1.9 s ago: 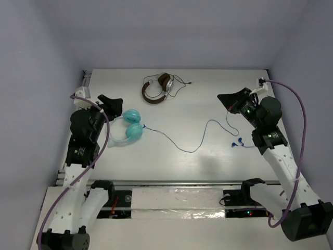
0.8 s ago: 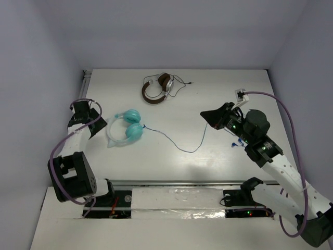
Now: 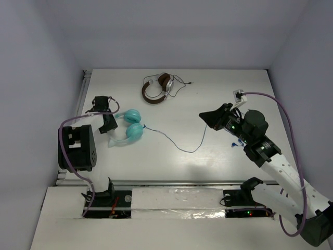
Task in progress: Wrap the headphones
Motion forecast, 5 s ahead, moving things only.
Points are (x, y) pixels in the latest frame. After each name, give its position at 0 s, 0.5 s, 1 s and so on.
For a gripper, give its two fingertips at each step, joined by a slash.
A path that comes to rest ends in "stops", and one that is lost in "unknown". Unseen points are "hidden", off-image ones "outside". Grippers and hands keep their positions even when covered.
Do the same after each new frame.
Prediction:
teal cat-ear headphones: (126, 128) (141, 109) (149, 92) (152, 80) (152, 67) (148, 53) (145, 68) (147, 92) (159, 107) (166, 121) (168, 130)
thin blue cable with earbuds: (207, 133) (212, 128) (216, 121) (219, 116) (218, 114) (215, 111) (216, 115) (214, 121) (212, 127) (207, 131) (204, 134)
robot's left gripper: (108, 131)/(114, 129) (117, 123)/(120, 122) (126, 89)/(129, 88) (131, 81)/(134, 81) (132, 68)/(134, 67) (126, 51)/(128, 50) (125, 71)/(127, 70) (130, 98)/(132, 97) (142, 109)/(144, 109) (147, 119)/(150, 119) (148, 122)/(151, 123)
robot's right gripper: (199, 114)/(200, 114) (190, 115)/(199, 113) (180, 121)/(187, 116) (175, 120)/(182, 116) (172, 118)/(179, 115) (173, 121)/(179, 118) (179, 121)/(179, 121) (166, 142)/(166, 142) (163, 131)/(163, 131) (170, 125)/(170, 125) (178, 117)/(178, 117)

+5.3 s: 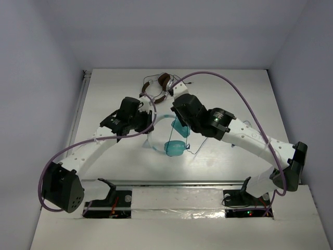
teal cat-ear headphones: (169, 135) (174, 139) (172, 135) (172, 136) (172, 130) (172, 123) (171, 116) (167, 117) (170, 129) (173, 130) (175, 131)
thin blue cable with earbuds: (203, 135) (200, 138) (202, 138) (202, 143) (202, 140) (201, 136) (201, 132) (200, 130) (198, 129) (198, 127) (198, 125)
robot's left gripper: (152, 128)/(154, 128) (158, 130)/(160, 131) (153, 126)/(155, 127) (155, 127)/(157, 128) (158, 124)/(160, 125) (155, 115)/(158, 115) (155, 111)/(157, 112) (151, 114)/(153, 114) (157, 126)/(159, 126) (161, 123)/(162, 124) (162, 127)/(164, 127)
robot's right gripper: (182, 112)/(182, 112) (187, 104)/(190, 103) (191, 108)/(197, 106) (194, 114)/(200, 112) (198, 123)/(203, 122) (185, 147)/(191, 143) (180, 145)/(181, 144) (190, 133)/(190, 133) (186, 105)/(186, 105) (193, 93)/(193, 93) (187, 81)/(187, 81)

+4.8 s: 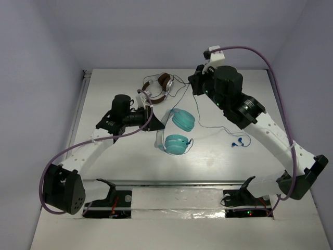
teal cat-ear headphones: (175, 132) (175, 130) (170, 114) (168, 106) (164, 97) (163, 89) (162, 83) (160, 81) (158, 78) (149, 68) (147, 83)
thin blue cable with earbuds: (199, 122) (197, 128) (189, 126) (187, 123) (185, 119) (182, 112) (181, 107) (178, 105) (176, 106) (171, 114) (169, 119)
robot's left gripper: (163, 126)/(165, 126) (162, 125)/(163, 125) (156, 110)/(158, 110) (152, 101)/(154, 102) (147, 95)/(149, 95) (146, 88)/(148, 88) (143, 81)/(145, 81) (140, 78)/(142, 78) (139, 77)/(141, 77) (128, 67)/(130, 66) (122, 87)/(125, 86)
robot's right gripper: (189, 77)/(189, 77) (197, 97)/(197, 97) (195, 120)/(195, 120) (184, 128)/(184, 128) (176, 133)/(176, 133) (166, 136)/(171, 133) (170, 131)/(179, 127) (170, 126)/(178, 123) (167, 131)/(170, 130) (163, 144)/(163, 144) (170, 151)/(170, 151)

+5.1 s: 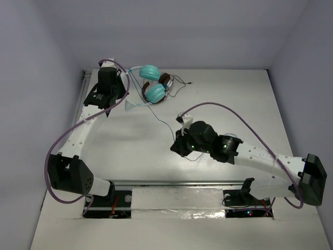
teal cat-ear headphones: (147, 86) (160, 108) (166, 129) (169, 140) (172, 145) (175, 140) (178, 125) (176, 100) (169, 79) (169, 76) (159, 69)
thin blue cable with earbuds: (169, 119) (182, 127) (183, 136) (182, 141) (184, 142) (185, 138) (183, 130) (179, 111) (171, 93) (170, 92) (162, 91)
robot's left gripper: (122, 90)/(125, 89) (140, 106)/(143, 106) (148, 126)/(150, 127) (149, 131)/(152, 132) (155, 135)/(158, 137) (159, 133)/(161, 134) (160, 117)/(162, 118) (155, 91)/(157, 92) (145, 70)/(148, 71) (146, 70)/(149, 70) (135, 66)/(138, 66)
robot's right gripper: (170, 149)/(170, 149) (171, 131)/(171, 131) (171, 123)/(171, 123) (178, 120)/(178, 120) (189, 115)/(189, 115) (195, 111)/(195, 111) (174, 120)/(176, 119) (171, 130)/(174, 128) (171, 137)/(174, 135) (169, 142)/(173, 140) (165, 150)/(165, 150)

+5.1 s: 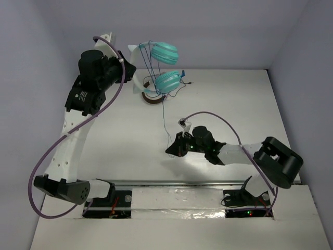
teal cat-ear headphones: (157, 68) (142, 87) (147, 107) (160, 128) (167, 142) (172, 145) (177, 147) (179, 146) (180, 131) (181, 117) (182, 113)
thin blue cable with earbuds: (160, 91) (149, 109) (155, 119) (165, 132) (171, 139) (176, 139) (180, 141) (180, 141) (181, 129) (181, 118) (181, 114)
robot's left gripper: (132, 67)/(135, 66) (116, 89)/(119, 89) (124, 106)/(127, 106) (141, 126)/(143, 126) (150, 134)/(153, 135) (153, 137)/(156, 138) (160, 137)/(162, 138) (163, 137)/(165, 138) (164, 120)/(166, 121) (163, 106)/(165, 107) (163, 103)/(165, 104)
robot's right gripper: (165, 151)/(165, 151) (165, 159)/(165, 159) (165, 137)/(165, 137) (170, 128)/(170, 128) (185, 113)/(185, 113) (191, 104)/(191, 104) (196, 102)/(196, 102) (194, 115)/(194, 115) (187, 114)/(187, 114) (180, 116)/(184, 114) (180, 118)/(183, 116)

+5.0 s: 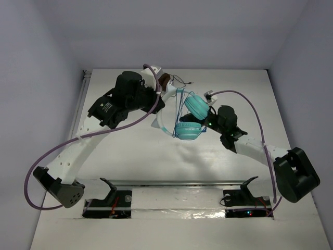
teal cat-ear headphones: (182, 113) (181, 108) (181, 107) (181, 107) (181, 106) (175, 89) (172, 88) (172, 101) (175, 115) (176, 119) (176, 124)
thin blue cable with earbuds: (181, 114) (181, 109) (181, 108) (181, 108) (181, 107) (174, 94) (171, 93) (171, 104) (173, 116) (173, 119) (174, 123)
robot's left gripper: (163, 103)/(165, 104) (160, 98)/(163, 99) (160, 99)/(163, 99) (161, 99)/(163, 100) (160, 98)/(163, 99) (153, 86)/(156, 86) (149, 85)/(152, 85) (151, 109)/(154, 109) (155, 117)/(157, 117) (157, 122)/(159, 121) (159, 126)/(161, 126)
robot's right gripper: (180, 118)/(183, 116) (183, 119)/(188, 116) (177, 121)/(181, 118) (176, 118)/(180, 115) (173, 119)/(174, 118) (171, 123)/(172, 122) (171, 123)/(171, 123) (169, 127)/(169, 127) (167, 130)/(168, 131) (170, 127)/(170, 130) (170, 125)/(171, 128)

